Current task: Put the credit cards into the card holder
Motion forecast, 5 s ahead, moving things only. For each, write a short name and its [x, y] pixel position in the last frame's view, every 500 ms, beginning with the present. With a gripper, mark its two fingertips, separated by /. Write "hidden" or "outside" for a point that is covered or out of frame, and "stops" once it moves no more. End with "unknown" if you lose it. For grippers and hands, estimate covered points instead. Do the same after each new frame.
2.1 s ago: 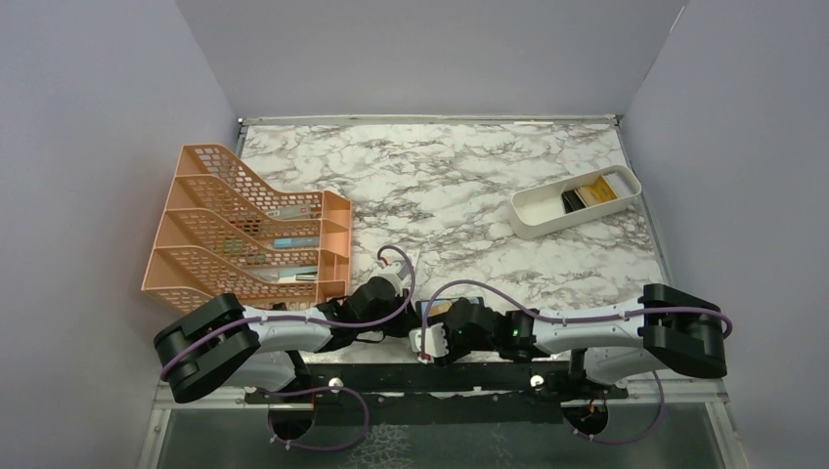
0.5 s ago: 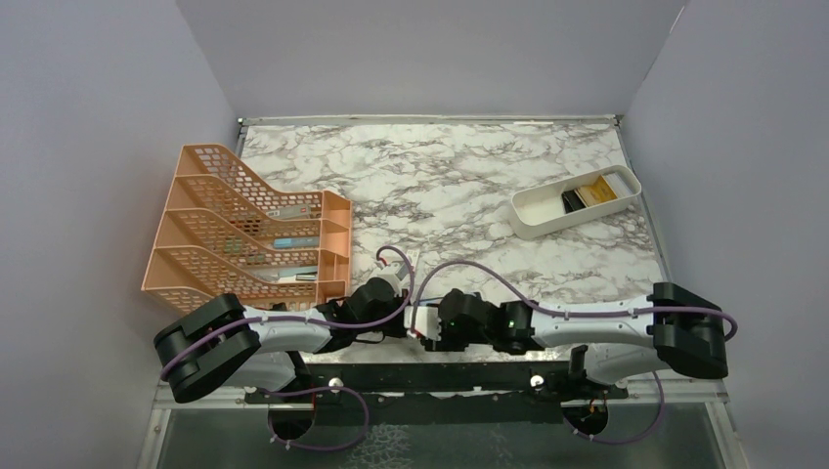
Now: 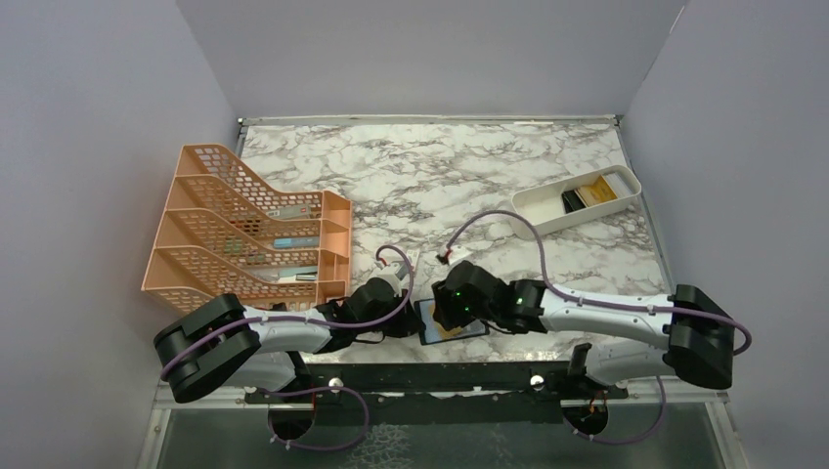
robot's left gripper: [425, 326]/[425, 326] [425, 326]/[425, 326] [424, 327]/[424, 327] [424, 327]/[424, 327] [424, 330]/[424, 330] [425, 331]/[425, 331] [434, 328]/[434, 328] [436, 308]/[437, 308] [430, 298]/[432, 298] stops
robot's right gripper: [435, 315]/[449, 308] [451, 322]/[466, 320] [444, 327]/[456, 326] [452, 329]/[457, 330] [454, 325]/[457, 326] [454, 328]/[457, 328] [456, 329]/[461, 331] [448, 338]/[454, 340] [440, 337]/[446, 342] stops

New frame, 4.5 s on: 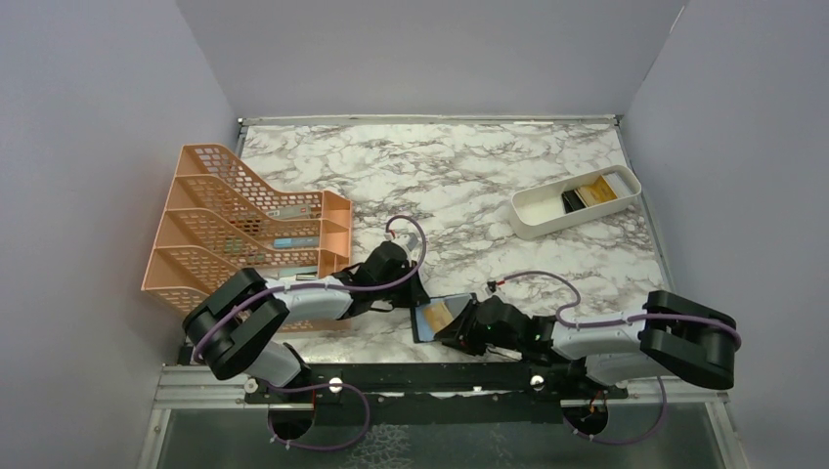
robot's right gripper: [436, 334]/[442, 339] [441, 339]/[447, 340] [420, 323]/[426, 310] [447, 333]/[445, 316] [452, 339]/[447, 323] [446, 335]/[442, 319] [442, 333]/[439, 317] [442, 329]/[440, 314] [429, 324]/[431, 309] [437, 313]/[449, 307] [444, 321]/[456, 320]

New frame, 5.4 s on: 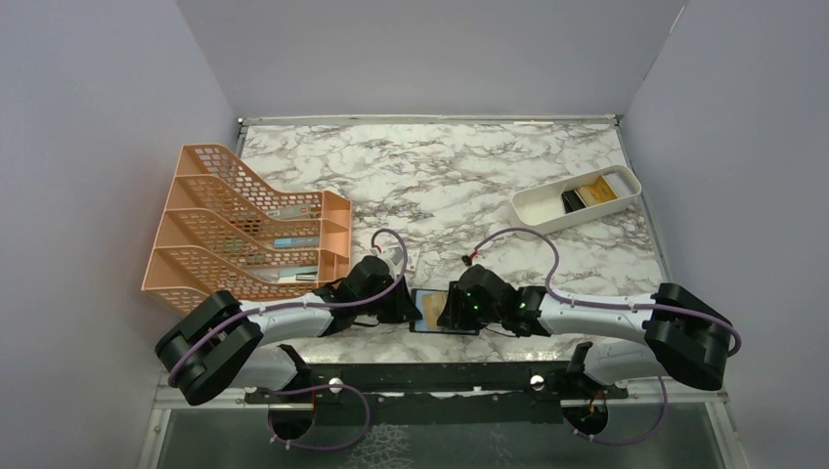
gold credit card: [435, 310] [434, 310] [434, 310] [434, 310] [434, 310] [435, 310] [439, 310] [458, 311] stops
robot's left gripper: [418, 316]/[422, 316] [417, 317]/[420, 317] [418, 318]/[421, 318] [422, 315]/[425, 315] [426, 313]/[429, 313] [429, 310]/[433, 310] [432, 313]/[435, 313] [452, 311]/[456, 311] [454, 311]/[458, 312] [451, 314]/[456, 315] [433, 303]/[440, 304]
robot's right gripper: [439, 321]/[450, 321] [436, 321]/[446, 321] [431, 319]/[441, 319] [432, 318]/[442, 317] [432, 314]/[442, 314] [442, 304]/[452, 304] [449, 305]/[460, 305] [471, 278]/[485, 280] [479, 273]/[495, 274] [476, 277]/[492, 277] [484, 246]/[506, 247]

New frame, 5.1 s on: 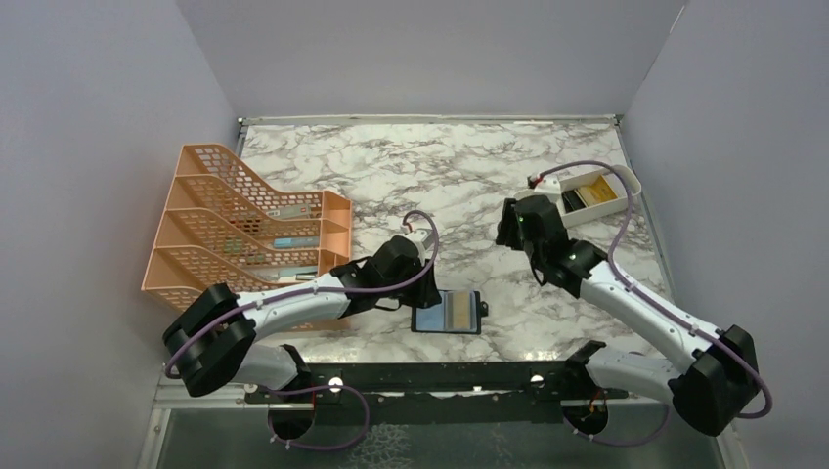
yellow-gold credit card: [600, 192] hidden hidden hidden hidden [589, 191] [588, 190] [588, 190] [589, 189] [574, 183] [536, 189]
robot's left gripper: [434, 298]/[441, 300] [418, 274]/[448, 288] [395, 255]/[428, 275] [385, 251]/[418, 272] [382, 251]/[415, 273] [381, 252]/[413, 273] [381, 252]/[413, 273] [380, 252]/[413, 274] [379, 252]/[412, 272] [384, 260]/[414, 277] [415, 287]/[417, 288]
robot's right gripper: [501, 225]/[524, 227] [572, 186]/[596, 186] [578, 186]/[598, 181] [579, 188]/[598, 180] [589, 185]/[607, 176] [597, 190]/[614, 182] [606, 187]/[613, 183] [612, 181]/[614, 179] [595, 183]/[595, 183] [571, 166]/[571, 166] [535, 177]/[535, 177]

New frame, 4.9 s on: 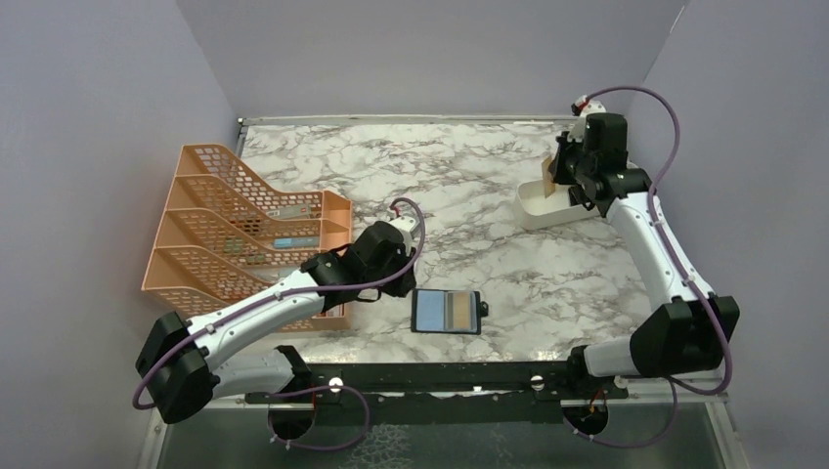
yellow-gold credit card: [549, 175] [483, 249] [449, 295] [456, 306] stops
robot's left gripper: [411, 282]/[415, 283] [417, 305]/[417, 305] [414, 313]/[414, 313] [416, 315]/[416, 315] [417, 315]/[417, 315] [418, 315]/[418, 315] [418, 315]/[418, 315] [419, 317]/[419, 317] [420, 318]/[420, 318] stops
robot's right gripper: [549, 168]/[549, 168] [487, 240]/[487, 240] [452, 284]/[452, 284] [459, 295]/[459, 295] [461, 298]/[461, 298] [459, 299]/[459, 299] [455, 298]/[455, 298] [457, 304]/[457, 305] [456, 303]/[456, 303] [454, 304]/[456, 304] [459, 300]/[467, 302]

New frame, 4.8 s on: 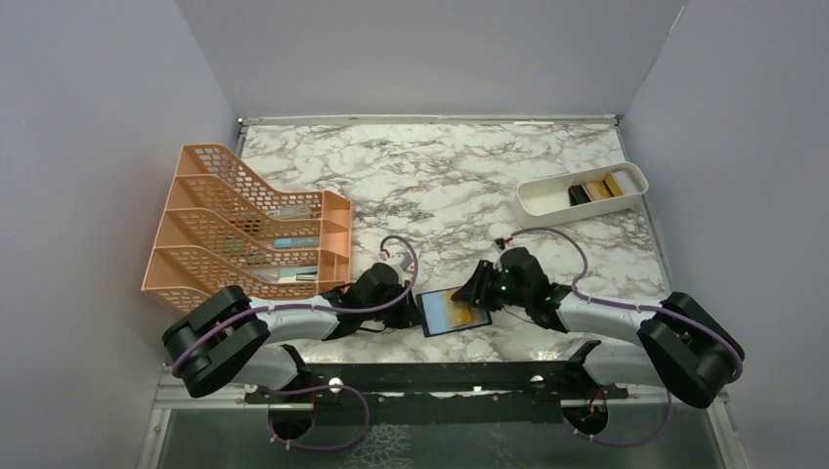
yellow-gold credit card: [459, 308] [456, 308] [447, 311] [446, 311] [442, 313] [440, 314] [440, 314] [437, 315] stops
robot's left gripper: [425, 321]/[425, 321] [425, 321]/[425, 321] [426, 322]/[426, 322] [426, 324]/[426, 324] [425, 324]/[425, 324] [419, 322]/[426, 322] [414, 317]/[435, 317] [424, 313]/[445, 312] [435, 303]/[453, 303] [416, 303]/[438, 302] [404, 306]/[429, 303]
robot's right gripper: [453, 297]/[461, 299] [462, 303]/[463, 303] [452, 305]/[454, 306] [454, 307]/[462, 307] [444, 312]/[450, 312] [446, 305]/[456, 305] [477, 287]/[492, 287] [488, 294]/[489, 294] [478, 297]/[479, 297] [473, 299]/[474, 299] [473, 305]/[474, 305]

